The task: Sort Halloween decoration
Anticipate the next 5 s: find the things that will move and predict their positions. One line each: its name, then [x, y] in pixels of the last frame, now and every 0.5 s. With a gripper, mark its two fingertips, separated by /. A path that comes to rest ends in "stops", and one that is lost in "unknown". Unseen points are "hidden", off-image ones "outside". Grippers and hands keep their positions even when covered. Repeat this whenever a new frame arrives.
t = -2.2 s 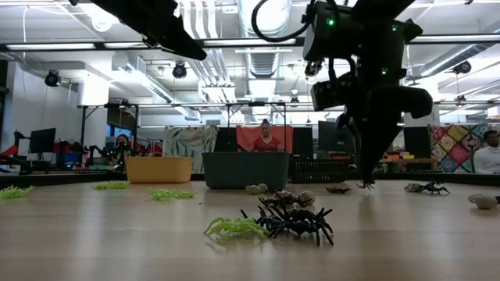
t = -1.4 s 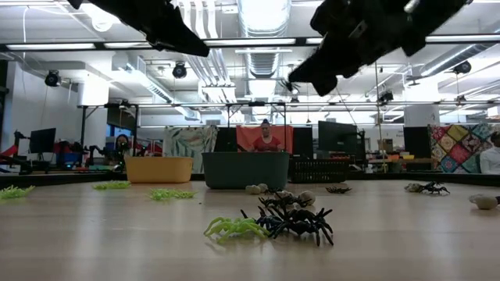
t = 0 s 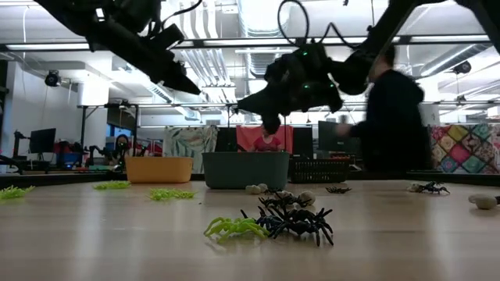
black toy spider: [235, 109] [233, 130] [231, 127] [198, 120] [178, 143] [177, 133] hidden hidden hidden hidden hidden
robot's left gripper: [199, 93]/[199, 93] [195, 97]/[195, 98] [185, 78]/[186, 77] [175, 75]/[178, 74] [168, 63]/[170, 60] [169, 69]/[171, 66] [167, 84]/[168, 81] [148, 109]/[144, 104] [140, 162]/[135, 161] [151, 171]/[145, 172] [167, 171]/[157, 175]
robot's right gripper: [239, 104]/[239, 104] [251, 133]/[251, 133] [247, 123]/[247, 123] [199, 116]/[199, 116] [182, 135]/[183, 136] [184, 127]/[186, 132] [226, 115]/[226, 119] [270, 80]/[268, 86] [313, 63]/[309, 69] [319, 72]/[316, 78] [314, 74]/[311, 79]

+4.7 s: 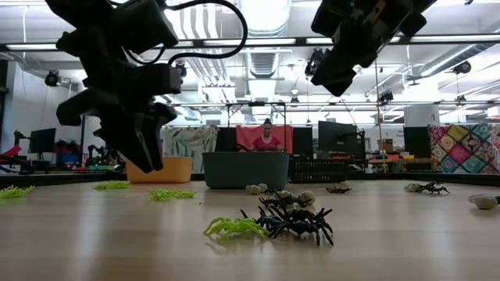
green toy spider: [160, 193] [160, 192] [158, 188] [155, 184] [152, 179] hidden hidden hidden hidden hidden hidden
robot's left gripper: [159, 169]/[151, 172] [165, 180]/[154, 185] [161, 193]/[151, 198] [156, 195]/[154, 196] [155, 174]/[154, 174] [205, 97]/[205, 97] [241, 99]/[241, 99] [243, 138]/[243, 138] [241, 150]/[241, 150] [241, 145]/[239, 144] [211, 135]/[209, 132]
robot's right gripper: [317, 76]/[314, 81] [313, 73]/[310, 78] [312, 72]/[309, 77] [312, 72]/[309, 77] [308, 68]/[305, 73] [297, 75]/[295, 78] [287, 80]/[285, 81] [292, 92]/[292, 92] [293, 94]/[293, 94] [295, 93]/[296, 95] [292, 85]/[292, 87]

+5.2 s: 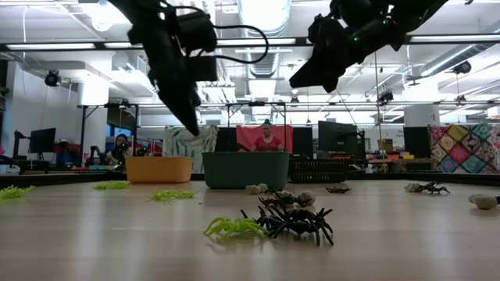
green toy spider: [107, 186] [107, 186] [107, 186] [107, 186] [107, 186] [106, 178] [117, 157] [180, 93] [228, 106] [239, 126] [236, 136]
robot's left gripper: [194, 134]/[193, 132] [127, 152]/[127, 152] [91, 177]/[92, 178] [104, 182]/[105, 184] [98, 189]/[99, 191] [88, 186]/[88, 186] [102, 161]/[102, 161] [180, 88]/[180, 88] [230, 114]/[230, 114] [237, 129]/[237, 129] [234, 133]/[234, 133]

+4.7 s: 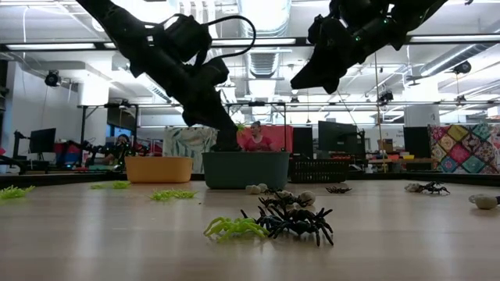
green toy spider: [238, 128] [235, 142] hidden hidden hidden hidden hidden hidden hidden hidden hidden
small beige toy skull: [411, 187] [411, 187] [411, 187] [411, 187] [411, 187] [411, 187] [411, 187] [411, 187] [410, 187] [409, 187] [376, 171]
robot's left gripper: [235, 131]/[235, 131] [233, 134]/[234, 133] [233, 134]/[234, 133] [233, 112]/[234, 110] [232, 91]/[232, 89] stops
robot's right gripper: [292, 84]/[292, 86] [292, 84]/[292, 86] [292, 84]/[292, 86] [304, 88]/[305, 92] [364, 121]/[367, 124] [412, 160]/[414, 160] [406, 167]/[413, 167] [409, 181]/[416, 180] [410, 190]/[415, 190] [407, 191]/[409, 191] [377, 169]/[379, 169]

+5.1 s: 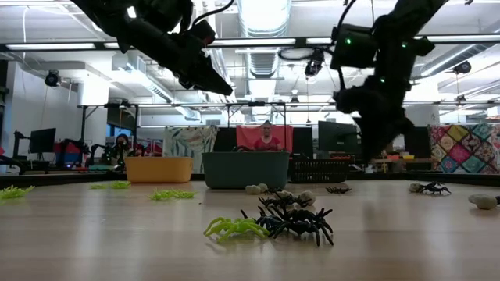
small beige toy skull: [369, 167] [304, 130] [316, 138] hidden hidden hidden hidden hidden hidden hidden hidden
robot's left gripper: [231, 93]/[231, 92] [231, 93]/[231, 92] [231, 96]/[232, 95] [217, 117]/[218, 116] [122, 157]/[125, 157] [69, 155]/[73, 155] [3, 151]/[5, 152] outside [2, 179]/outside outside outside
robot's right gripper: [365, 162]/[366, 162] [304, 129]/[305, 129] [314, 137]/[317, 138] [308, 138]/[314, 141] [306, 138]/[311, 140] [305, 138]/[310, 140] [304, 138]/[309, 140] [303, 137]/[308, 140] [301, 137]/[306, 139] stops

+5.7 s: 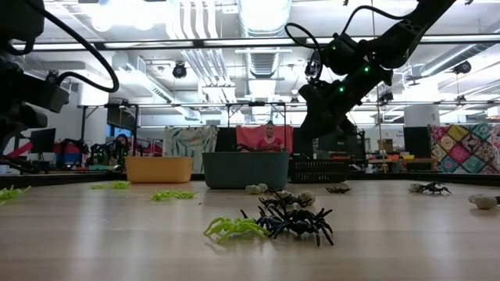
green toy spider: hidden hidden hidden hidden hidden [66, 87] [158, 29] [182, 82] [188, 114] [190, 114] [194, 108]
robot's left gripper: outside outside outside outside outside [74, 83]/[74, 83] [159, 29]/[159, 29] [184, 89]/[184, 89] [185, 120]/[185, 120] [187, 119]/[187, 119] [190, 105]/[190, 105]
robot's right gripper: [299, 136]/[304, 139] [299, 136]/[304, 139] [299, 136]/[304, 139] [299, 136]/[304, 139] [299, 136]/[304, 139] [299, 136]/[304, 139] [299, 136]/[304, 139] [299, 136]/[304, 139] [298, 127]/[303, 129] stops

